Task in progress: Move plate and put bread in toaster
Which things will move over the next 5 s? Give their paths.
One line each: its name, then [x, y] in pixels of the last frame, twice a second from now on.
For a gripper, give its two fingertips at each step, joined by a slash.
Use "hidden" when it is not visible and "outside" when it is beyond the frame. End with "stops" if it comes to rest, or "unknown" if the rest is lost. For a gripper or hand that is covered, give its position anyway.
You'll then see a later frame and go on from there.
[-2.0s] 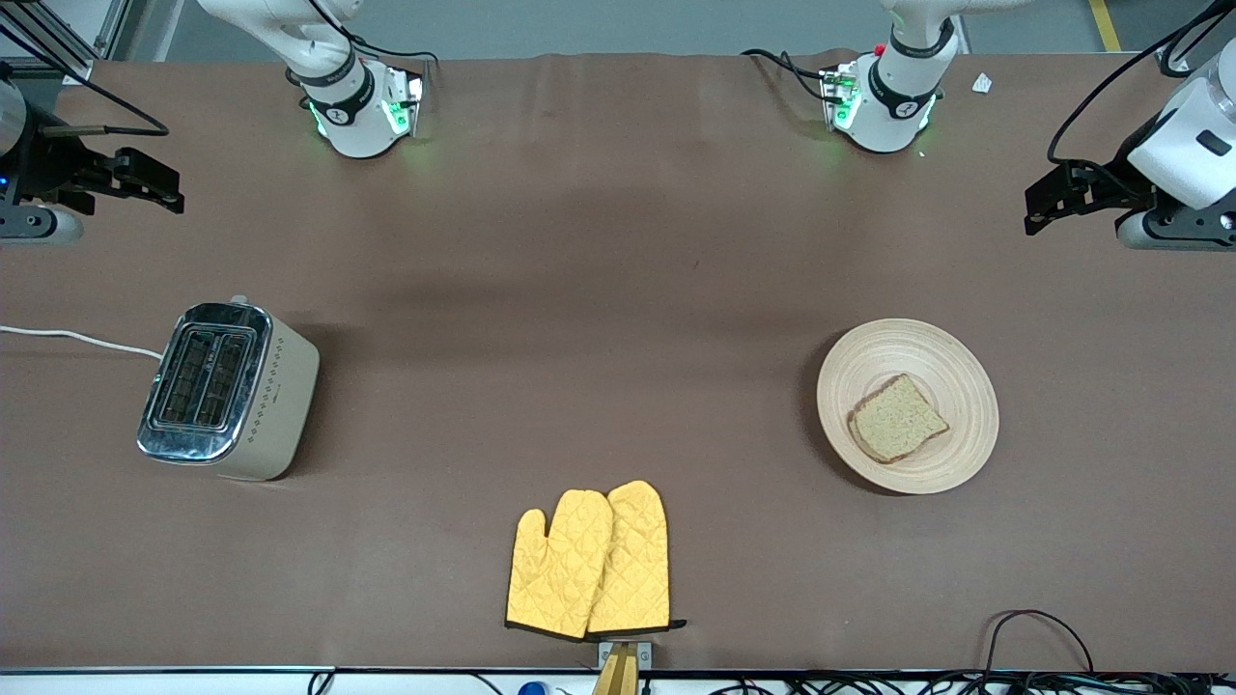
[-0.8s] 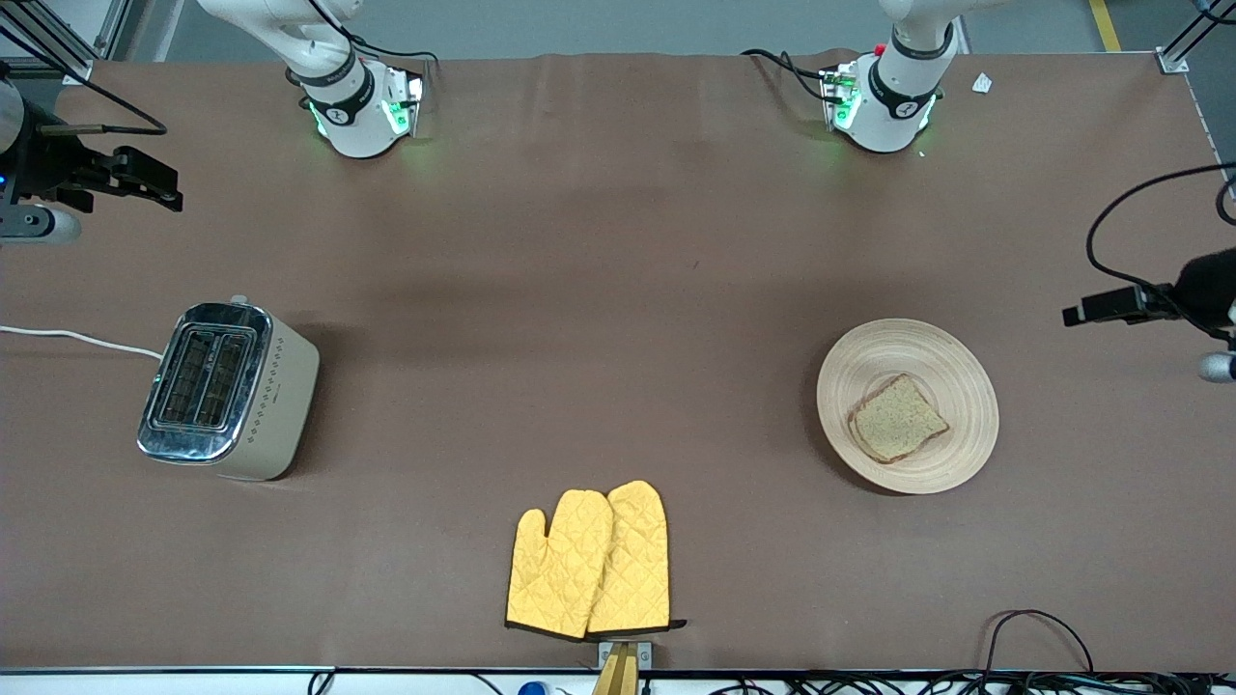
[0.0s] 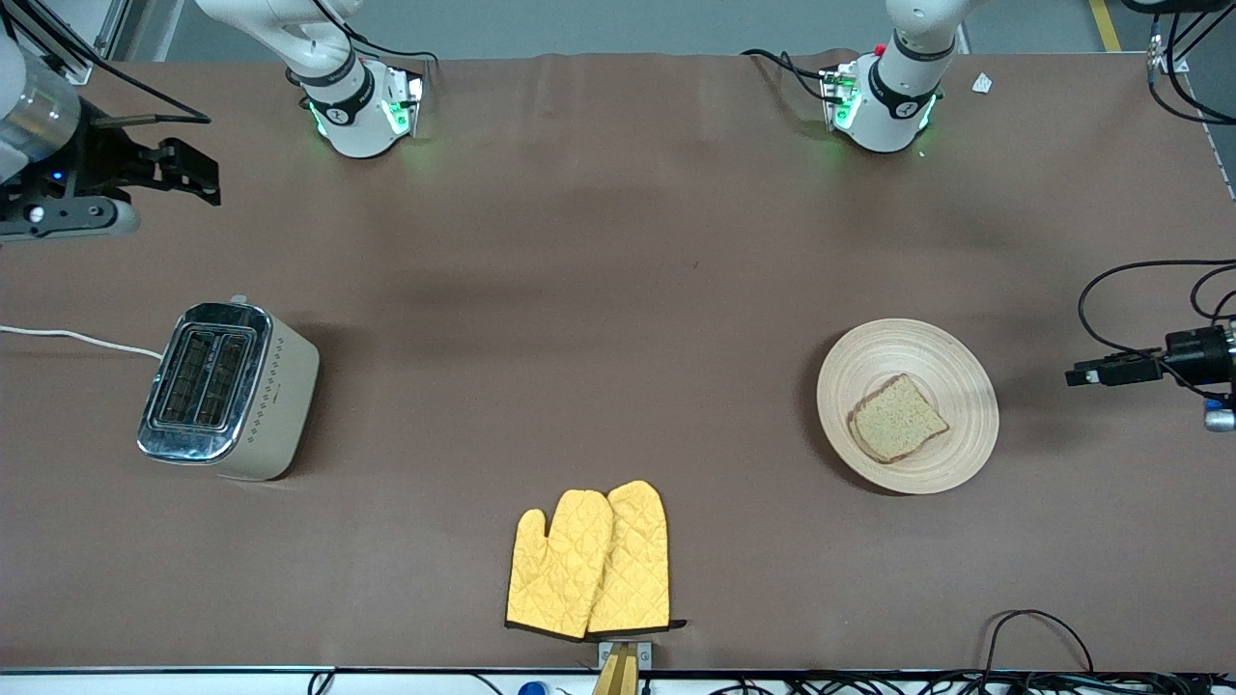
round wooden plate: [908, 405] [908, 405] [908, 405] [908, 405] [907, 405] [906, 405] [904, 407] [899, 410] [893, 412] [847, 401] [775, 380]
slice of bread: [896, 419] [896, 419] [896, 419] [896, 419] [896, 419] [895, 419] [891, 420] [885, 423] [878, 426] [830, 413] [758, 393]
robot's left gripper: [1069, 379]/[1077, 370] [1042, 397]/[1045, 391] [1008, 410]/[1010, 410] [1003, 416]/[1006, 417] [988, 419]/[992, 422] [981, 420]/[984, 423] [981, 420]/[983, 422] [993, 426]/[994, 428] [988, 434]/[989, 435] [931, 430]/[932, 433] [853, 411]/[855, 414]
robot's right gripper: [133, 205]/[215, 198] [218, 228]/[294, 219] [299, 288]/[358, 279] [342, 307]/[395, 301] [395, 316]/[446, 313] [402, 321]/[453, 319] [402, 322]/[452, 320] [403, 324]/[454, 322] stops

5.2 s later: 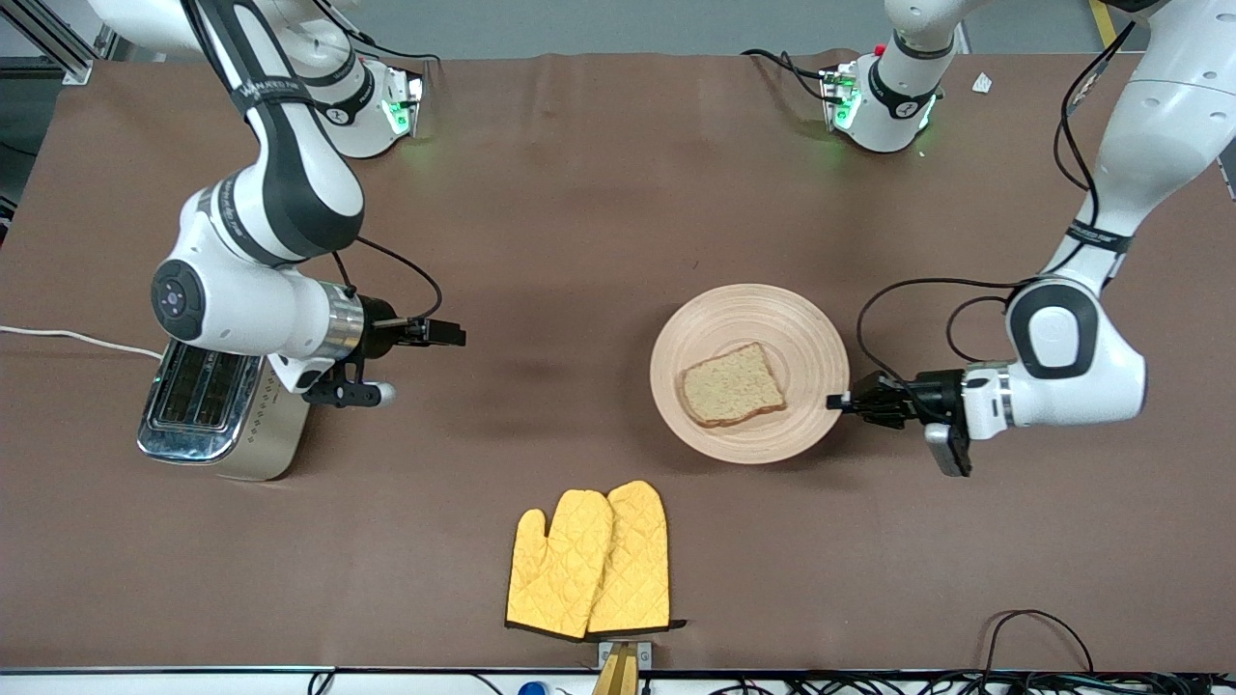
round wooden plate: [749, 373] [675, 360] [633, 347] [618, 341] [610, 341] [603, 340] stops
slice of bread: [732, 386] [657, 372] [616, 360] [603, 355] [596, 353] stops
robot's left gripper: [827, 403]/[828, 406] [749, 385]/[751, 387] [704, 372]/[706, 375] [694, 366]/[696, 369] [680, 366]/[683, 368] [672, 364]/[674, 366] [666, 367]/[677, 378] [700, 409]/[718, 423] [760, 460]/[776, 466] [856, 455]/[867, 456] [906, 410]/[935, 402]
robot's right gripper: [413, 338]/[463, 338] [389, 356]/[437, 361] [383, 359]/[431, 365] [384, 359]/[432, 365] [389, 360]/[437, 365] [423, 359]/[472, 365] [462, 353]/[510, 362] [492, 350]/[540, 360] [504, 349]/[555, 353] [513, 357]/[564, 353] [532, 357]/[568, 353]

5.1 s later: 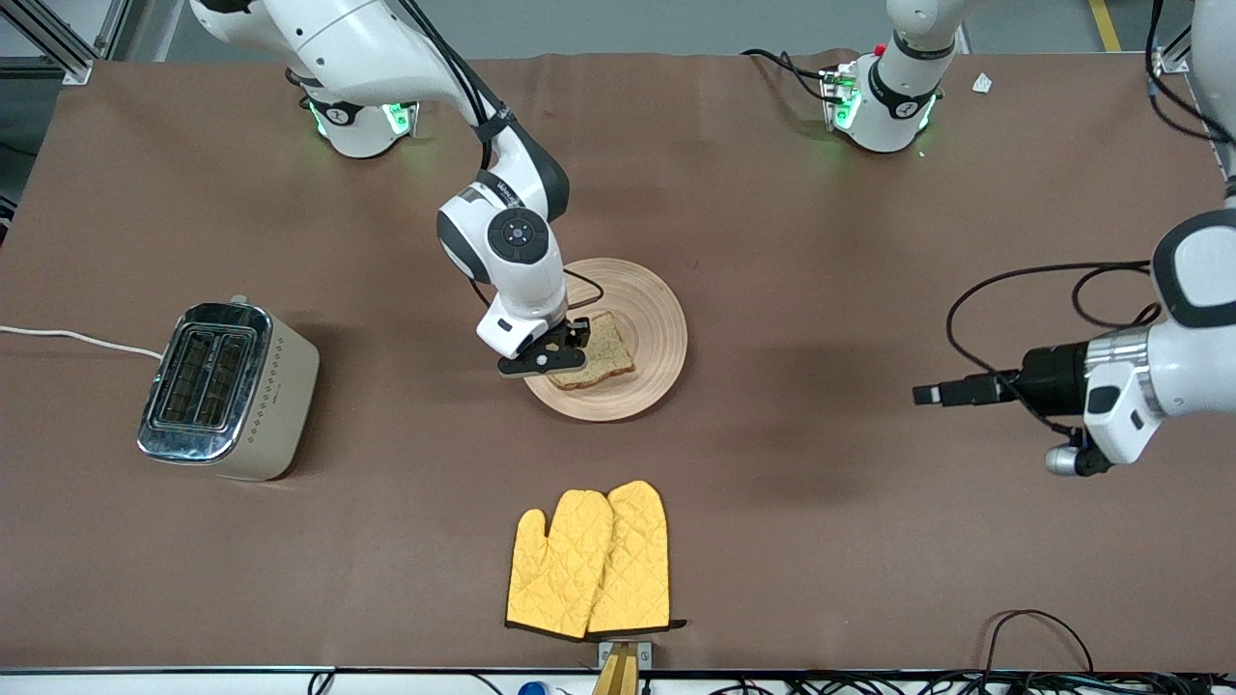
slice of bread: [587, 351] [587, 351] [587, 351] [588, 351] [589, 351] [588, 352] [545, 353] [444, 352] [293, 336] [176, 334] [180, 371]
robot's left gripper: [915, 397]/[950, 390] [1019, 338]/[1085, 331] [1082, 314]/[1163, 306] [1079, 258]/[1173, 249] [1079, 223]/[1166, 215] [1043, 215]/[1126, 215] [1024, 212]/[1106, 218] [1022, 209]/[1105, 215] [1023, 209]/[1106, 215] [1053, 201]/[1142, 204] [1055, 199]/[1145, 203]
robot's right gripper: [532, 358]/[568, 354] [535, 359]/[564, 356] [536, 360]/[565, 357] [535, 363]/[564, 360] [544, 365]/[560, 363] [551, 365]/[552, 364] [534, 353]/[535, 353] [418, 329]/[419, 329] [269, 291]/[271, 292] [158, 315]/[160, 316] [175, 346]/[177, 347]

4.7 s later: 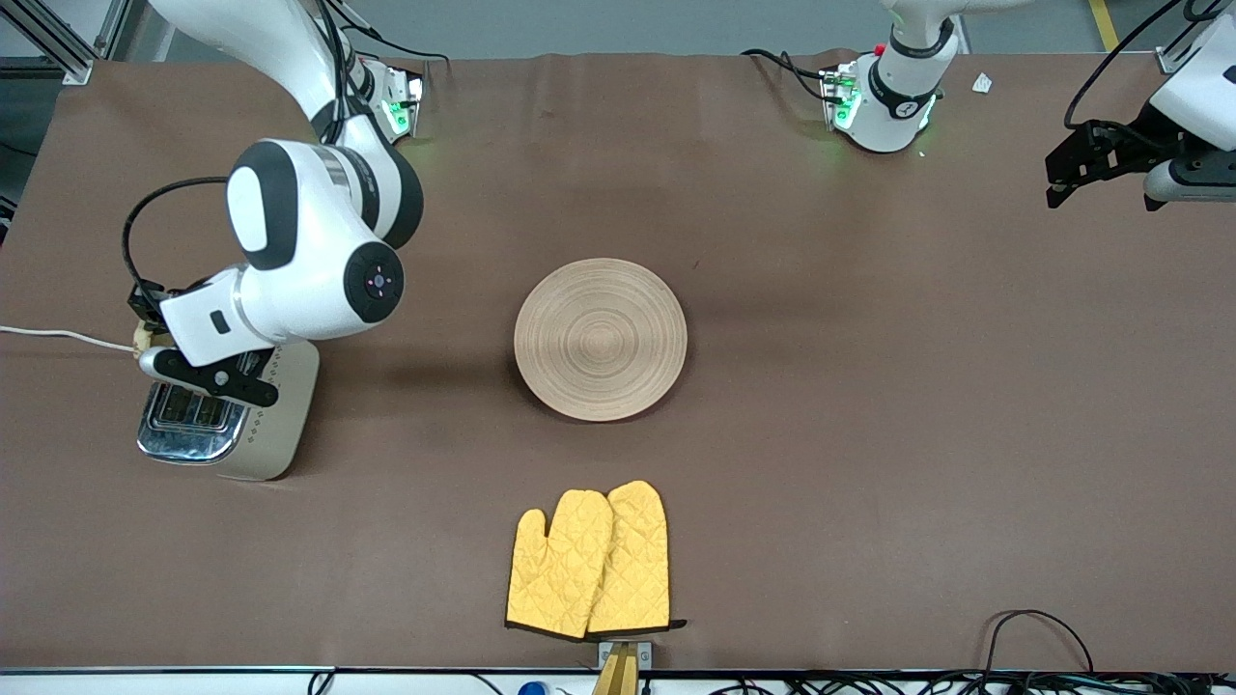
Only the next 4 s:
slice of bread: [162, 344] [189, 384] [165, 382] [175, 378] [186, 377] [199, 379] [217, 384] stops
robot's right gripper: [150, 325]/[152, 326] [171, 351]/[172, 352] [147, 356]/[149, 357] [158, 351]/[159, 352] [170, 352]/[172, 353] [188, 356]/[194, 359] [163, 349]/[212, 366] [171, 297]/[242, 330] [48, 283]/[129, 293]

